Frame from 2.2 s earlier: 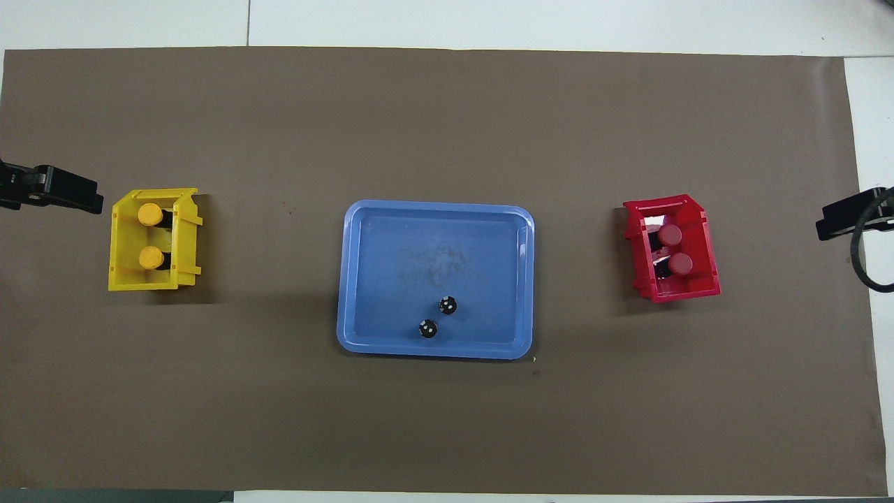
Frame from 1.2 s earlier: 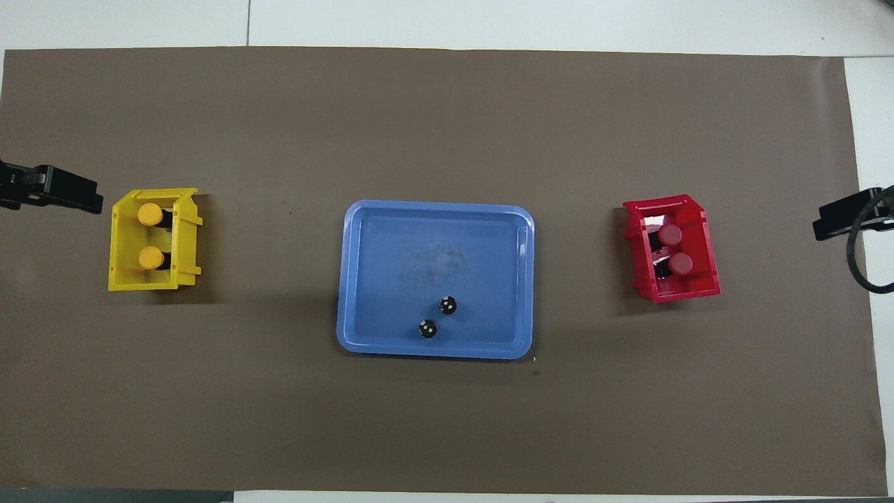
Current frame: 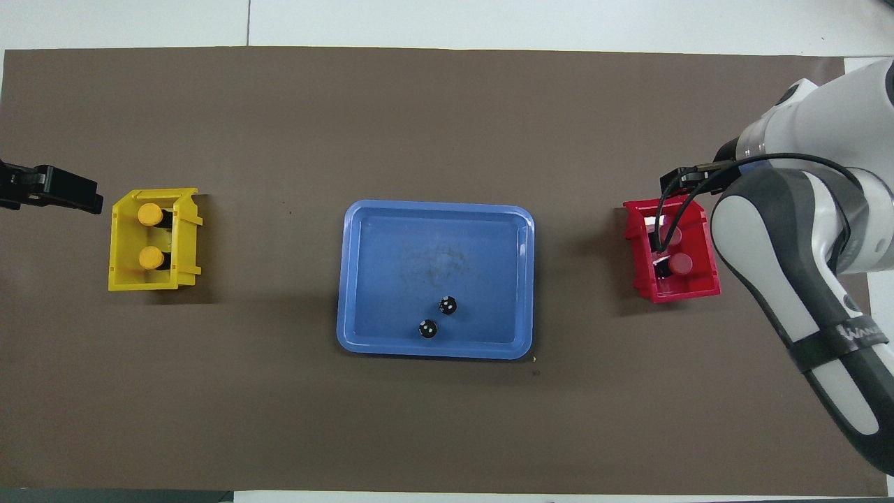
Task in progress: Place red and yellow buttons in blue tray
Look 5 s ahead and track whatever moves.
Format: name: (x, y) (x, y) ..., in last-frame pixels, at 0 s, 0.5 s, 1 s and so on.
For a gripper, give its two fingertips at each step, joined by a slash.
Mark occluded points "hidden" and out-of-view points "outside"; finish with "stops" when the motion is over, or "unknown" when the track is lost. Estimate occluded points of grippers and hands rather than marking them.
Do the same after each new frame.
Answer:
red button: (668, 236) (668, 236) (668, 236) (668, 236) (668, 236) (641, 216) (590, 200) hidden hidden (450, 246) (450, 246)
yellow button: (154, 215) (154, 215) (154, 215) (154, 215) (154, 215) (154, 215) (154, 215) (154, 215) (154, 215) (154, 215) (207, 220)
robot's left gripper: (91, 203)/(14, 200) (91, 203)/(14, 200) (109, 204)/(32, 199) (92, 208)/(14, 204) (97, 204)/(18, 209) (95, 199)/(17, 205) (72, 187)/(4, 195) (136, 183)/(94, 186) (158, 194)/(119, 197) (167, 206)/(133, 209) (140, 186)/(116, 187)
robot's right gripper: (714, 186)/(667, 191) (691, 207)/(657, 210) (683, 222)/(651, 225) (682, 228)/(651, 232) (675, 231)/(654, 233) (699, 203)/(674, 207) (523, 213)/(498, 212) (463, 241)/(440, 240) (467, 241)/(436, 238) (549, 204)/(510, 205) (700, 233)/(661, 241)

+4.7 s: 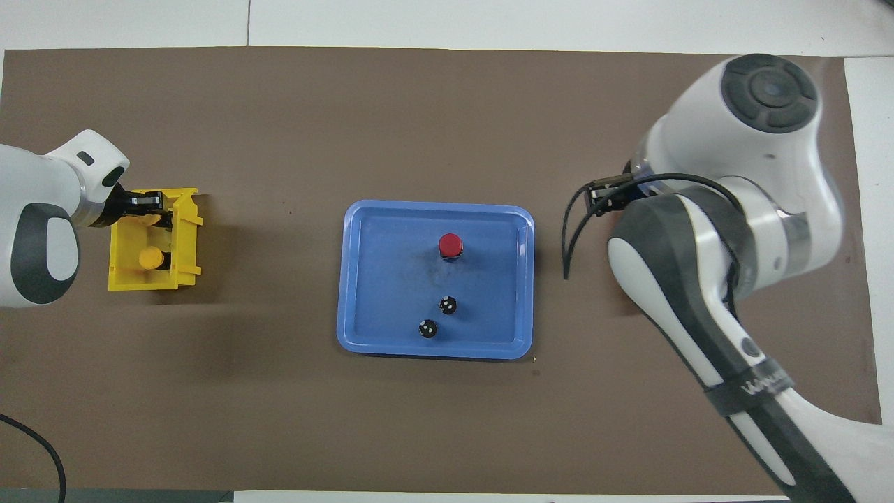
red button: hidden hidden hidden (677, 264) (678, 263) (699, 243) hidden hidden hidden hidden hidden
yellow button: (154, 215) (245, 223) (337, 231) hidden hidden (411, 247) stops
robot's left gripper: (159, 206)/(137, 208) (158, 166)/(131, 166) (345, 199)/(320, 200) (418, 236)/(395, 236) (421, 237)/(390, 238) (381, 214)/(326, 220) (252, 201)/(192, 203) (171, 221)/(114, 221) (164, 243)/(124, 242) (154, 248)/(116, 248) (158, 249)/(121, 249)
robot's right gripper: (638, 202)/(598, 208) (700, 238)/(664, 247) (693, 246)/(661, 257) (692, 252)/(661, 262) (686, 258)/(663, 266) (710, 241)/(686, 248) (586, 214)/(561, 217) (524, 232)/(500, 232) (518, 246)/(496, 247) (522, 252)/(492, 254) (586, 215)/(530, 212)

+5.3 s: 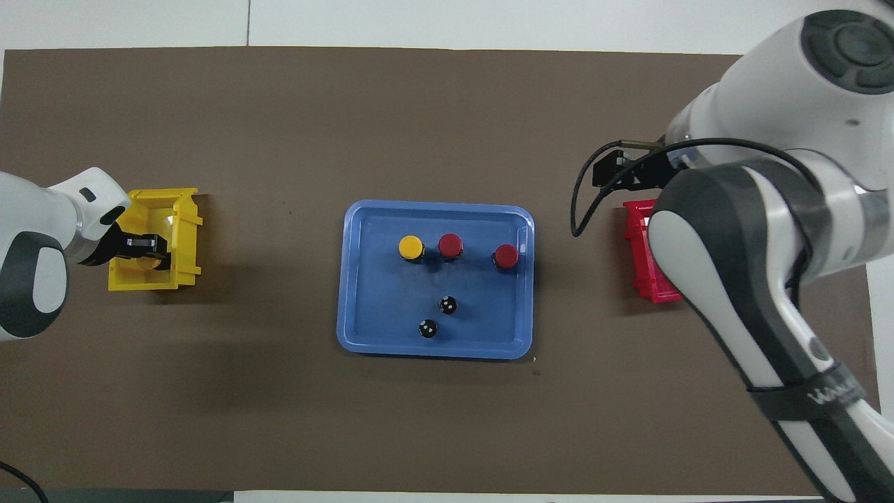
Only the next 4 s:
yellow button: (154, 258) (148, 241) (252, 218) (375, 242) stops
robot's left gripper: (159, 251)/(125, 251) (141, 233)/(117, 233) (266, 205)/(239, 211) (376, 231)/(353, 238) (372, 234)/(350, 240) (369, 240)/(347, 246) (363, 222)/(316, 235) (278, 217)/(215, 225) (155, 204)/(82, 217)
robot's right gripper: (671, 197)/(608, 189) (829, 211)/(752, 205) (862, 209)/(783, 208) (858, 208)/(780, 208) (852, 208)/(774, 208) stops

